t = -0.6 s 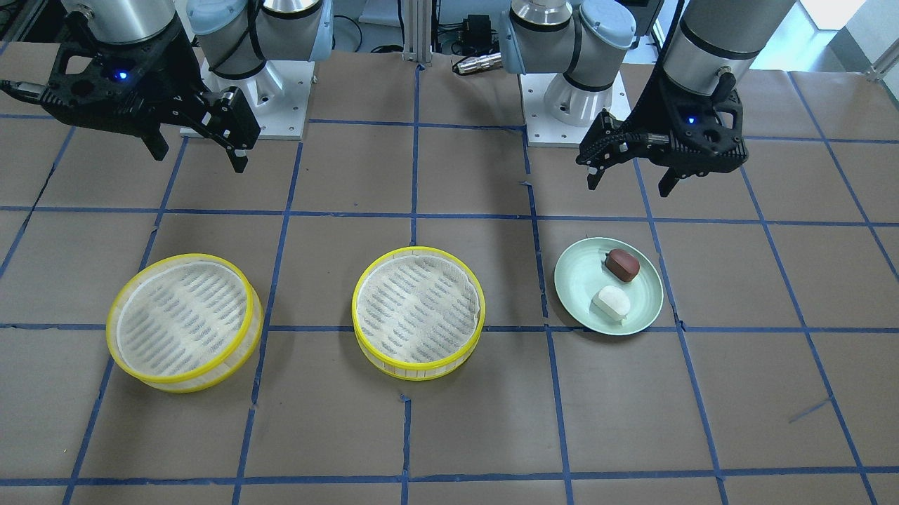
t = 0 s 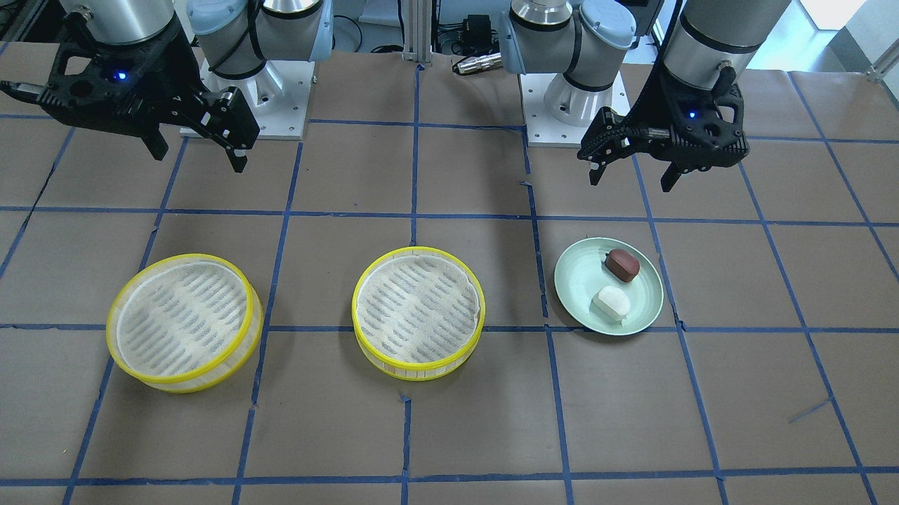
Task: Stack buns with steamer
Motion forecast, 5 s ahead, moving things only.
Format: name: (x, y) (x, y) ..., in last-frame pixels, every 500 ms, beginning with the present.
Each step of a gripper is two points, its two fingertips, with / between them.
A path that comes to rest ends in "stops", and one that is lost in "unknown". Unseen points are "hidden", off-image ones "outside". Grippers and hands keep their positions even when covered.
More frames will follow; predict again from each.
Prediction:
yellow-rimmed steamer tray: (184, 321) (184, 321) (184, 321) (184, 321) (184, 321) (182, 322) (173, 318) (169, 305) (244, 307) (315, 304) (381, 295)
white bun: (611, 303) (611, 303) (611, 303) hidden hidden hidden (510, 279) hidden hidden (427, 331) hidden
robot's left gripper: (659, 188)/(594, 182) (665, 197)/(603, 190) (655, 266)/(601, 260) (632, 303)/(585, 298) (620, 304)/(595, 302) (585, 290)/(580, 291) (487, 275)/(483, 275) (438, 286)/(421, 288) (461, 284)/(408, 288) (572, 295)/(518, 292) (643, 271)/(596, 265)
robot's right gripper: (239, 166)/(167, 155) (232, 170)/(161, 159) (161, 197)/(93, 189) (122, 256)/(65, 254) (140, 313)/(88, 313) (136, 324)/(114, 324) (111, 317)/(106, 317) (98, 302)/(92, 302) (160, 303)/(155, 302) (261, 294)/(256, 294) (332, 281)/(327, 280)

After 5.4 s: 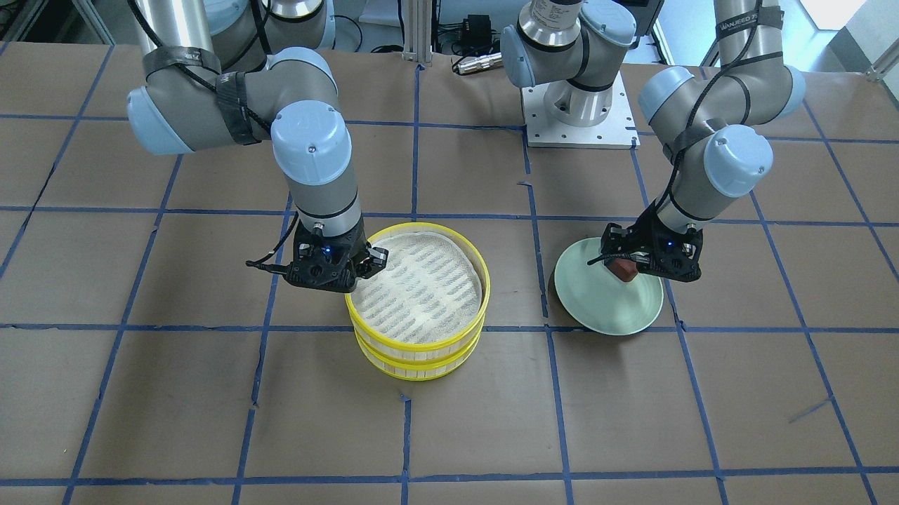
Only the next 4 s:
brown bun: (622, 268) (623, 269) (624, 269) (574, 273) (508, 274) (457, 263) (405, 252) stops
robot's left gripper: (641, 268)/(605, 260) (632, 270)/(612, 265) (626, 270)/(623, 270) (607, 279)/(605, 279) (520, 275)/(517, 275) (460, 281)/(444, 283) (516, 290)/(456, 286) (649, 256)/(581, 253) (667, 198)/(599, 195)
robot's right gripper: (353, 280)/(348, 280) (356, 283)/(351, 283) (357, 287)/(352, 286) (363, 289)/(338, 286) (321, 240)/(259, 230) (263, 177)/(193, 168) (255, 168)/(185, 160) stops

